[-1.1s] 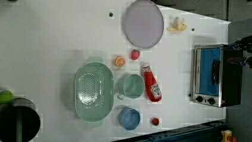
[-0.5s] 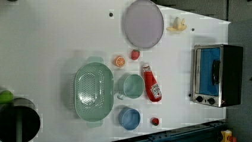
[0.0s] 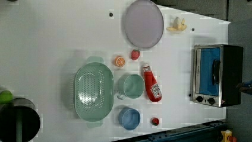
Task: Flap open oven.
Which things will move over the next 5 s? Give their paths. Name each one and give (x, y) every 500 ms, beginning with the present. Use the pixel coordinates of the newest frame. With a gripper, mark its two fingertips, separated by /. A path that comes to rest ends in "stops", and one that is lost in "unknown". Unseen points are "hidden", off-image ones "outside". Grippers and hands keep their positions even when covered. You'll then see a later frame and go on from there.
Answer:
blue oven door with black handle: (209, 72) (209, 72) (209, 72) (209, 72) (209, 72) (209, 72) (208, 72) (204, 72) (195, 71) (188, 71) (188, 71)
robot gripper: (238, 90)/(236, 87) (239, 87)/(237, 84) (240, 79)/(239, 77) (233, 77)/(233, 75) (225, 77)/(225, 75) (217, 77)/(217, 75) (213, 76)/(213, 74) (202, 74)/(202, 72) (189, 73)/(189, 71) (182, 73)/(182, 71) (183, 70)/(182, 68)

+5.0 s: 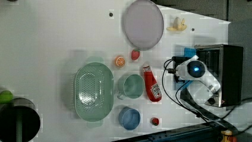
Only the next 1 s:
robot gripper: (182, 71)/(182, 69) (190, 60)/(189, 58) (202, 70)/(201, 68)

